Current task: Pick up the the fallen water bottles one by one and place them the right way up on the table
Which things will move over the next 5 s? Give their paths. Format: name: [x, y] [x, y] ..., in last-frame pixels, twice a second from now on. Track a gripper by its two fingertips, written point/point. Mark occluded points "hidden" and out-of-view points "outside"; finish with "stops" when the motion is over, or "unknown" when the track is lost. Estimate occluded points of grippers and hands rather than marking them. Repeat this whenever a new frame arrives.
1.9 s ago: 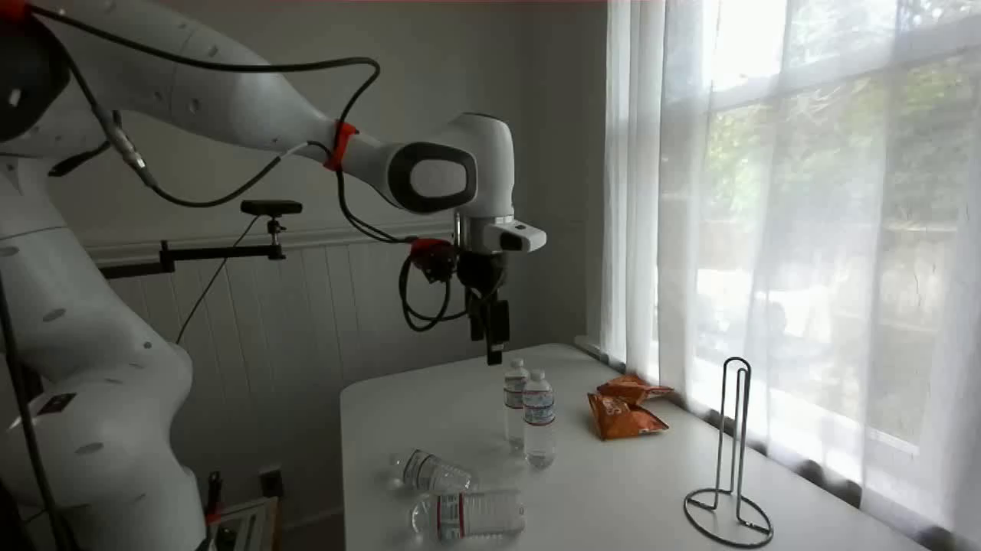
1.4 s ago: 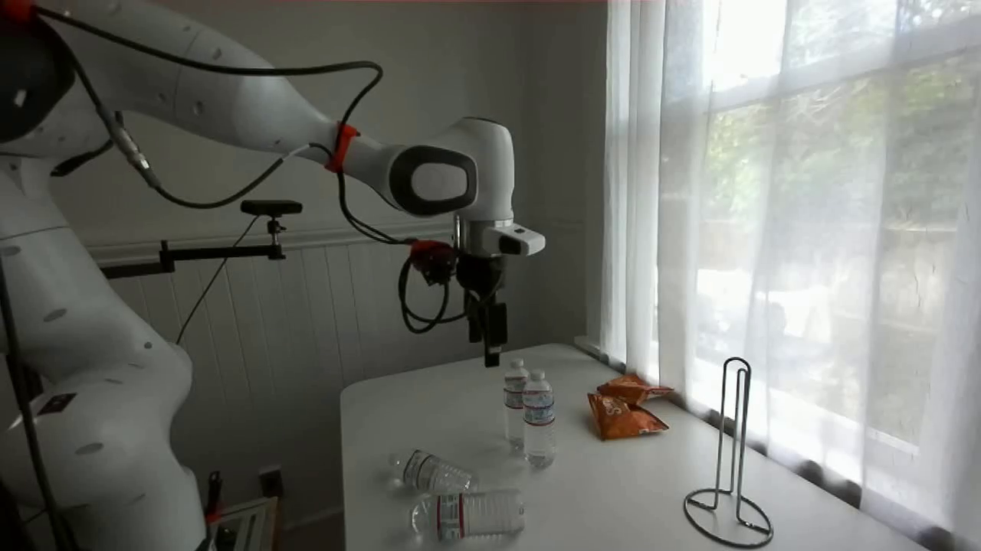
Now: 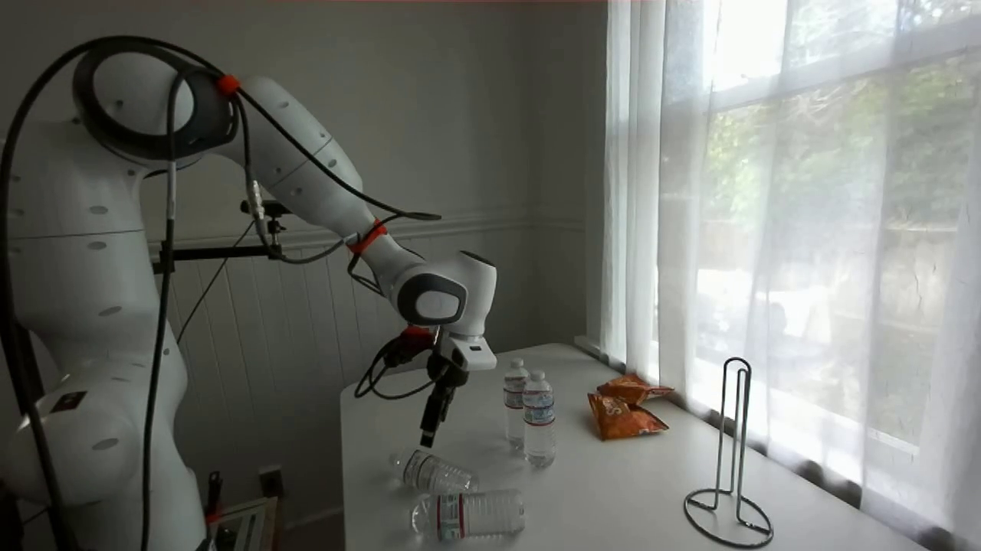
clear plastic water bottle: [434, 473] [434, 473] [434, 473] [436, 474] [440, 472] [442, 466] [437, 445] [430, 432] [423, 421] [419, 422] [415, 424]
gripper: [427, 445]/[440, 422] [422, 461]/[437, 436] [422, 469]/[441, 445] [416, 477]/[438, 454] [419, 478]/[433, 463] [424, 469]/[438, 454] [420, 447]/[435, 431] [415, 423]/[432, 408] [407, 419]/[425, 404] [402, 427]/[420, 412] [400, 425]/[419, 412]

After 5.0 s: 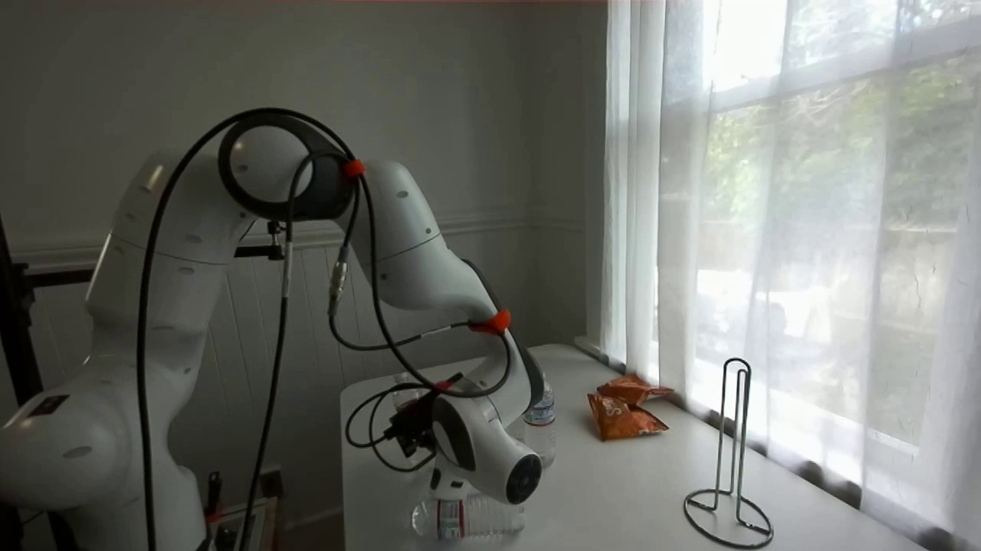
clear plastic water bottle: [415, 424] [421, 420] [428, 423] [435, 426] stops
clear plastic water bottle: [468, 514] [475, 517] [477, 519] [479, 522] [480, 524] [480, 525] [481, 526] [480, 518] [480, 498] [478, 481] [477, 471]
gripper: [400, 425]/[419, 412] [406, 421]/[425, 408] [414, 421]/[432, 407] [414, 418]/[431, 404] [419, 419]/[438, 405] [416, 430]/[448, 407] [418, 439]/[449, 416] [431, 451]/[459, 423] [443, 456]/[465, 423] [453, 472]/[466, 438] [466, 485]/[481, 447]

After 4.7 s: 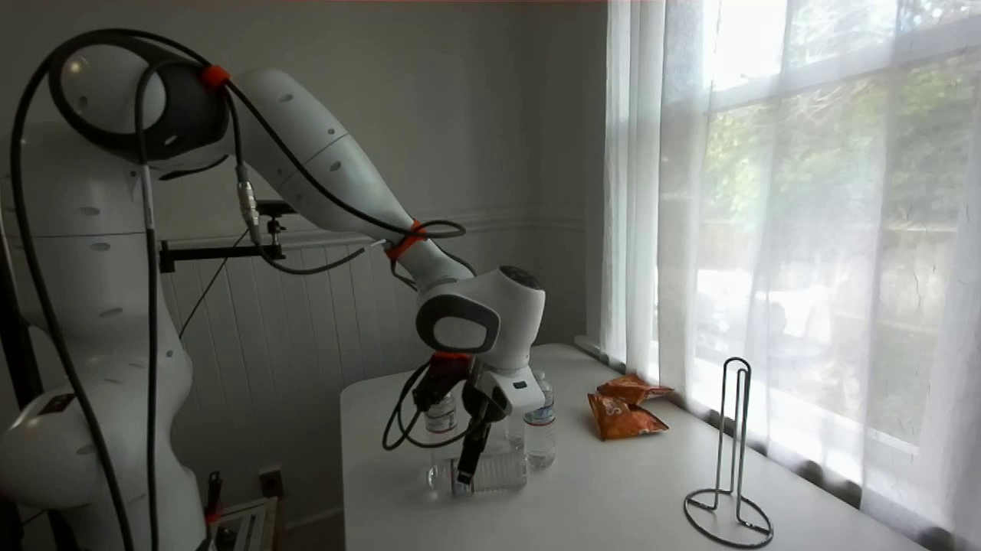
clear plastic water bottle: [477, 473] [477, 470] [477, 468] [477, 467] [479, 469] [476, 478] [461, 485] [449, 480] stops
gripper: [464, 481]/[476, 445] [467, 483]/[481, 445] [459, 479]/[471, 441] [456, 490]/[465, 451] [462, 484]/[466, 460] [459, 491]/[465, 471] [437, 494]/[448, 474] [426, 477]/[443, 458] [429, 483]/[450, 466] stops

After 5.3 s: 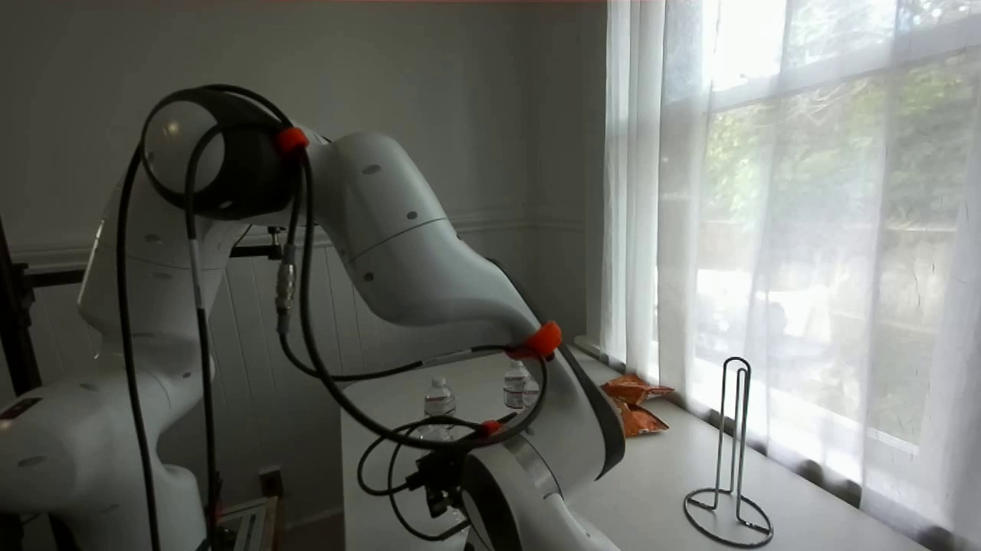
clear plastic water bottle: [446, 476] [456, 476] [461, 480] stops
gripper: [432, 473]/[455, 461] [442, 465]/[466, 459] [444, 462]/[468, 459] [449, 467]/[473, 465] [446, 486]/[492, 484] [446, 511]/[500, 503] [449, 476]/[502, 460] [443, 405]/[489, 389] [448, 370]/[482, 354] [471, 355]/[492, 337] [476, 351]/[495, 322]

